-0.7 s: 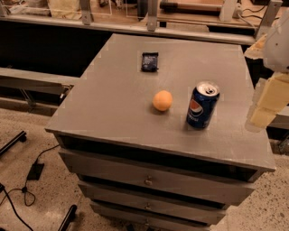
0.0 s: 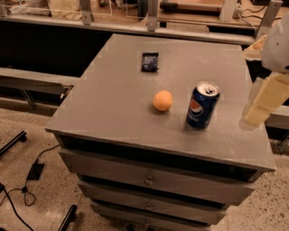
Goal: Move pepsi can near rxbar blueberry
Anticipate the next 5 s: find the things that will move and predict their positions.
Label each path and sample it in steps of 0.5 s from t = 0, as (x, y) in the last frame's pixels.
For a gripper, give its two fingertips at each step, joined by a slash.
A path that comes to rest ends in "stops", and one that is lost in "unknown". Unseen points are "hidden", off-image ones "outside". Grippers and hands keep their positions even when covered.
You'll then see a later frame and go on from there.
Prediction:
blue Pepsi can: (203, 105) (203, 105) (203, 105) (203, 105) (203, 105) (201, 107) (197, 94) (192, 73) (188, 50) (184, 35) (178, 35)
robot gripper with yellow fingers: (247, 125)/(243, 55) (230, 122)/(237, 59) (214, 118)/(230, 62) (198, 116)/(222, 68) (186, 119)/(211, 75) (190, 112)/(202, 86) (188, 95)/(196, 75) (182, 75)/(190, 54) (177, 52)/(186, 32) (172, 36)/(182, 17) (167, 35)/(176, 18)

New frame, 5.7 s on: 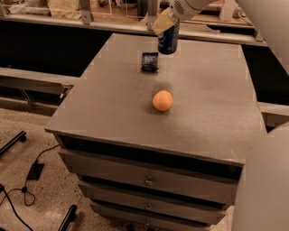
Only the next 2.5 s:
blue Pepsi can: (168, 34) (171, 43) (172, 46) (173, 51) stops
robot gripper with yellow fingers: (158, 34)/(167, 19) (161, 41)/(170, 28) (163, 44)/(171, 32) (153, 47)/(171, 27) (162, 46)/(181, 23) (174, 44)/(192, 21)

